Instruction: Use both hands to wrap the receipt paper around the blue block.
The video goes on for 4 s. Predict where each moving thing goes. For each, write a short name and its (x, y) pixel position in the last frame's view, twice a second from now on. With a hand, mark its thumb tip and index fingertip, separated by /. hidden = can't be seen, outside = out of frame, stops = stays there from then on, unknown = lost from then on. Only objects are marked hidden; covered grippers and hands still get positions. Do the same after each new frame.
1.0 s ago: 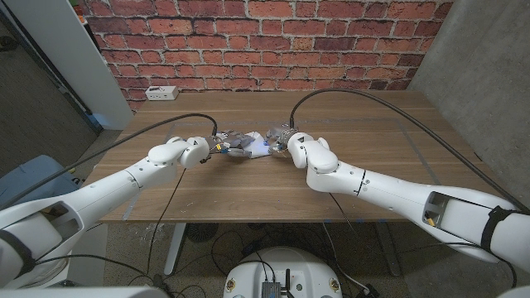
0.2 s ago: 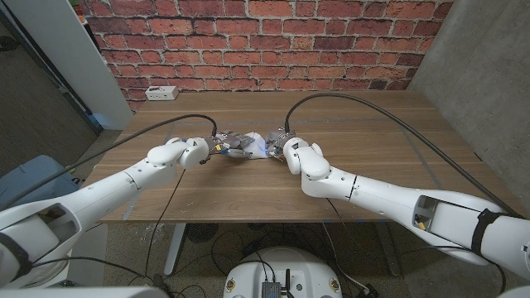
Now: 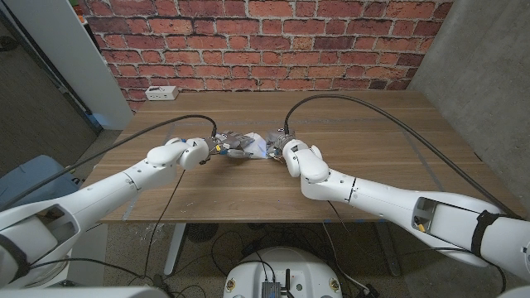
left robot hand: (250, 154)/(254, 140) (249, 156)/(253, 141) (250, 154)/(251, 143) (250, 141)/(248, 131) (247, 129)/(244, 118) (243, 121)/(240, 109) (238, 114)/(236, 104) (233, 111)/(234, 102) (229, 109)/(232, 101)
right robot hand: (267, 153)/(266, 144) (266, 154)/(264, 145) (265, 155)/(261, 145) (265, 155)/(260, 145) (265, 150)/(261, 140) (266, 143)/(262, 132) (267, 133)/(267, 124) (271, 123)/(272, 115) (276, 118)/(277, 111)

